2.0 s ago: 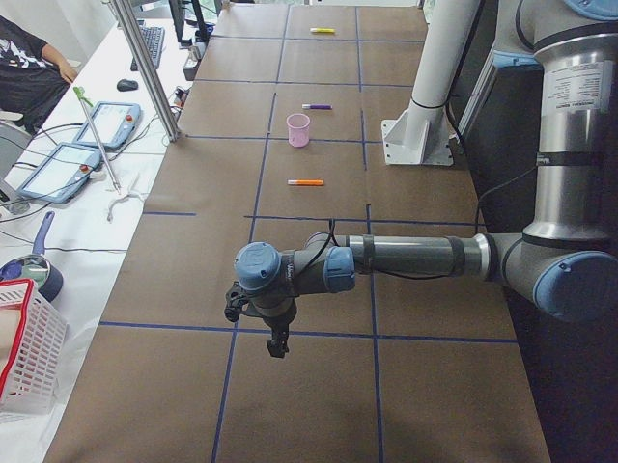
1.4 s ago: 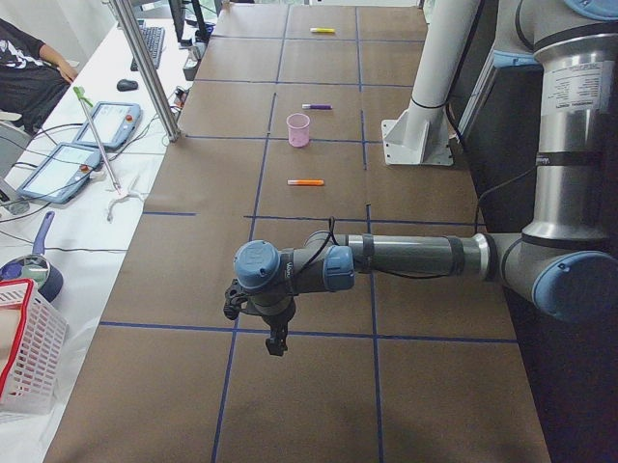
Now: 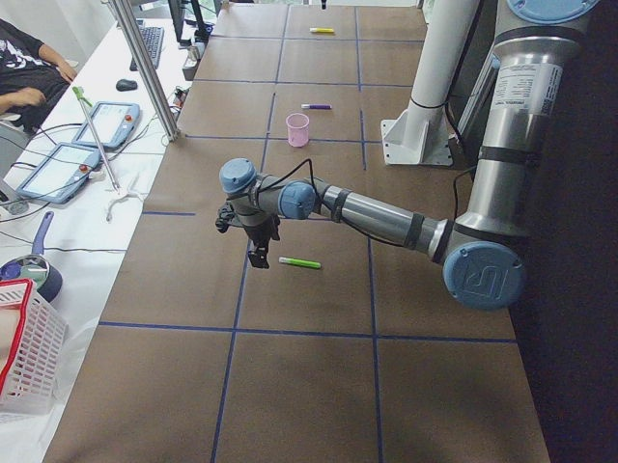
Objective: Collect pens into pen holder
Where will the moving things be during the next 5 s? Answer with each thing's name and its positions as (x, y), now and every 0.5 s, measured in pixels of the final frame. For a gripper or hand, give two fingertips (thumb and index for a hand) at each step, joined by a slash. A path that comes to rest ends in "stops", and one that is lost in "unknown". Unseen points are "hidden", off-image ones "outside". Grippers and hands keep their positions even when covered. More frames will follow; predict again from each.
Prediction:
hand on the left: (41, 94)/(45, 101) (42, 105)/(42, 115) (42, 117)/(39, 128) stops
robot's left gripper: (267, 267)/(277, 241) (264, 266)/(275, 241) (263, 270)/(275, 246) (265, 269)/(276, 245) (265, 267)/(275, 243) (266, 266)/(276, 242) (272, 267)/(281, 244) (276, 269)/(285, 246) (277, 268)/(286, 246) (280, 264)/(284, 252) (281, 258)/(282, 254)
robot's right gripper: (324, 11)/(323, 3) (320, 21)/(318, 13) (319, 27)/(318, 19) (318, 33)/(317, 25) stops

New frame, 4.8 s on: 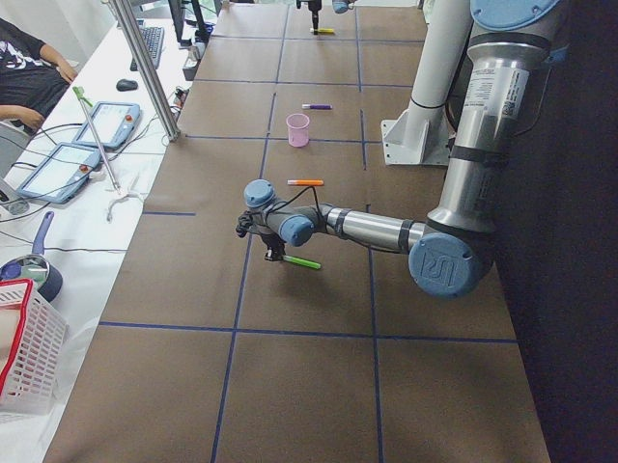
green pen: (300, 261) (291, 248) (281, 235) (267, 188) (253, 140) (265, 120) (279, 103) (287, 108) (294, 115) (300, 122) (299, 127)
robot's left gripper: (281, 260)/(283, 256) (280, 255)/(281, 252) (264, 236)/(265, 232) (237, 188)/(239, 184) (232, 134)/(234, 131) (246, 108)/(247, 104) (261, 92)/(263, 89) (271, 101)/(272, 98) (278, 109)/(280, 106) (280, 111)/(282, 107) (279, 114)/(286, 99)

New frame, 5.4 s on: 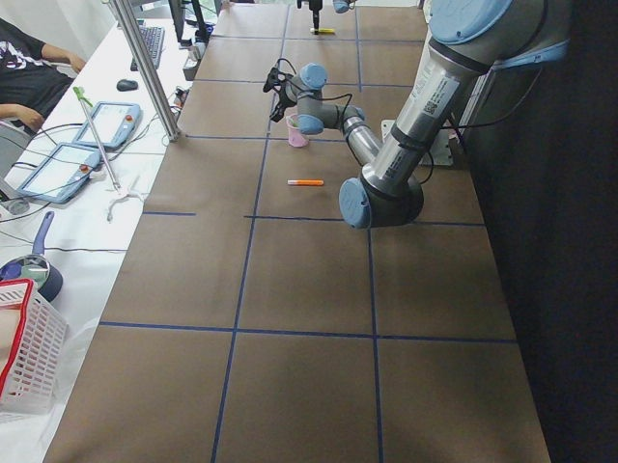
yellow pen: (323, 31) (323, 31) (323, 31) (322, 31) (320, 30) (309, 26) (297, 21) (285, 16) (280, 24) (276, 33) (272, 43)
hand on the left: (43, 119)/(39, 129) (5, 91)/(3, 97) (7, 93)/(3, 99) (9, 95)/(4, 100) (9, 95)/(4, 100) (7, 97)/(3, 104) (6, 101)/(3, 108) (4, 104)/(2, 111) stops
robot's left gripper: (270, 118)/(278, 99) (257, 127)/(263, 106) (257, 139)/(260, 118) (259, 147)/(260, 127) (258, 150)/(260, 130) (263, 163)/(265, 144) (281, 173)/(284, 156) (292, 191)/(297, 174) stops
robot's right gripper: (316, 36)/(316, 28) (317, 35)/(316, 28) (320, 36)/(319, 29) (321, 35)/(321, 31) (318, 33)/(318, 31) (310, 29)/(310, 28) (297, 21)/(296, 20) (282, 18)/(281, 17) (274, 17)/(273, 16) (273, 21)/(272, 20) (267, 42)/(265, 41)

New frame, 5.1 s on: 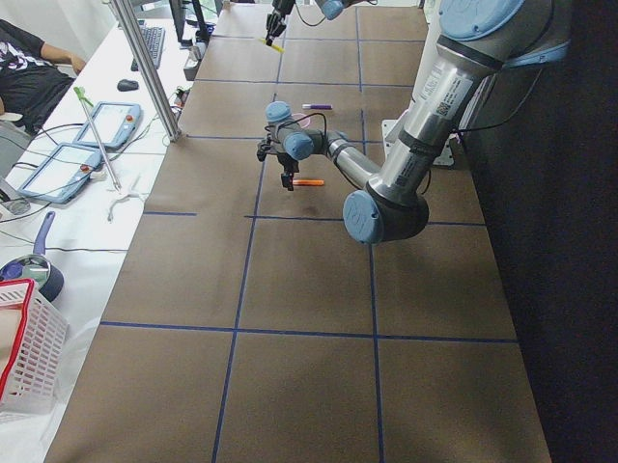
yellow pen: (271, 44) (273, 65) (275, 86) (280, 105) (293, 116) hidden hidden hidden hidden hidden hidden
orange pen: (305, 182) (305, 182) (305, 182) (305, 182) (305, 182) (305, 182) (305, 182) (305, 183) (304, 184) (299, 180) (287, 167)
robot's left gripper: (291, 191)/(296, 174) (291, 190)/(296, 173) (291, 190)/(296, 173) (291, 190)/(296, 173) (291, 190)/(296, 174) (291, 191)/(297, 174) (291, 191)/(297, 174) (292, 191)/(296, 177) (294, 187)/(295, 183) (286, 181)/(287, 178) (272, 165)/(273, 162)
robot's right gripper: (266, 46)/(265, 44) (266, 67)/(264, 65) (267, 90)/(265, 88) (279, 110)/(278, 109) (287, 117)/(285, 115) (288, 118)/(286, 114) (289, 117)/(283, 106) (278, 103)/(273, 93) (271, 79)/(268, 70) (278, 77)/(276, 67) (290, 91)/(288, 80)

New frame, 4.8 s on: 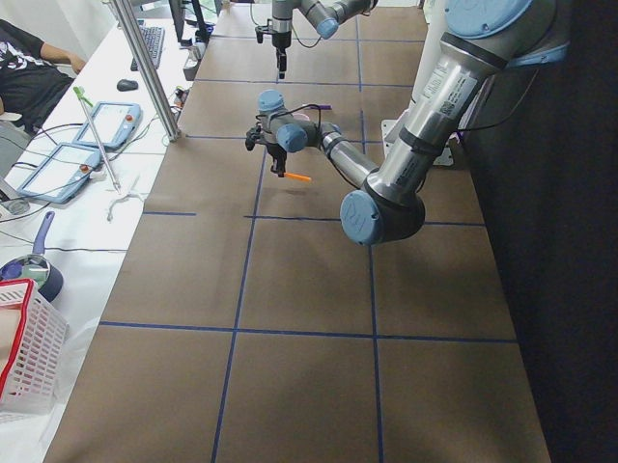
orange pen: (294, 176) (281, 159) (273, 143) (267, 128) (263, 112) (262, 97) (269, 93) (277, 105) (285, 111) (292, 117) (298, 122)
hand on the left: (3, 106)/(1, 114) (3, 106)/(1, 114) (3, 106)/(1, 114) (3, 106)/(1, 114) (3, 106)/(1, 114) (3, 106)/(1, 114) (5, 93)/(2, 98) (13, 34)/(7, 28) (16, 23)/(10, 16) (19, 19)/(12, 13) (21, 16)/(13, 10)
hand on the right: (75, 70)/(82, 73) (75, 70)/(82, 73) (75, 70)/(82, 73) (75, 70)/(82, 73) (75, 70)/(82, 73) (75, 70)/(82, 73) (75, 71)/(82, 74) (76, 72)/(81, 75) (71, 75)/(74, 80) (66, 78)/(65, 86) (61, 81)/(58, 91)
robot's left gripper: (277, 172)/(278, 169) (267, 158)/(269, 155) (257, 140)/(258, 137) (251, 121)/(252, 118) (249, 106)/(249, 103) (249, 91)/(250, 87) (255, 91)/(256, 87) (263, 99)/(264, 96) (274, 113)/(274, 109) (284, 115)/(285, 112) (288, 117)/(289, 113)
robot's right gripper: (284, 83)/(282, 73) (294, 98)/(293, 87) (299, 104)/(299, 92) (301, 106)/(303, 94) (303, 111)/(304, 99) stops

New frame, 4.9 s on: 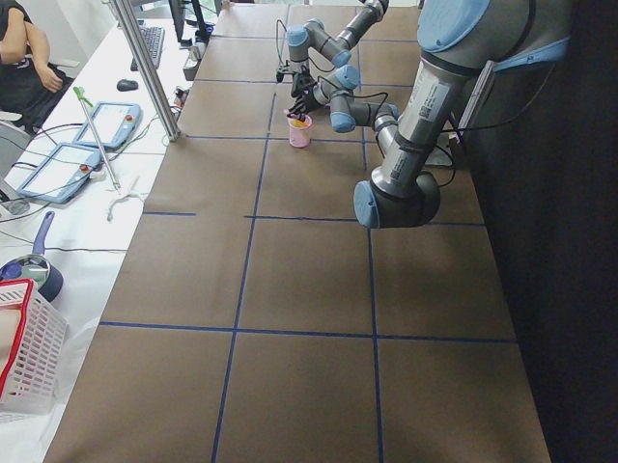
purple pen: (317, 106) (317, 106) (317, 106) hidden hidden hidden hidden hidden hidden hidden (289, 76)
hand on the right: (61, 81)/(58, 91) outside outside (5, 104)/(1, 109) (6, 104)/(2, 110) stops
robot's left gripper: (288, 117)/(289, 113) (289, 119)/(291, 110) (288, 121)/(292, 101) (279, 119)/(283, 99) (265, 123)/(267, 102) (257, 126)/(259, 105) (241, 134)/(244, 112) (235, 143)/(239, 121) (228, 171)/(234, 149) (211, 213)/(223, 190) (197, 283)/(214, 255)
robot's right gripper: (302, 112)/(305, 101) (302, 112)/(305, 101) (302, 112)/(305, 101) (302, 112)/(305, 102) (303, 112)/(305, 104) (303, 110)/(304, 107) (304, 109)/(304, 107) (300, 104)/(301, 103) (292, 94)/(293, 93) (282, 81)/(282, 79) (267, 66)/(268, 65)

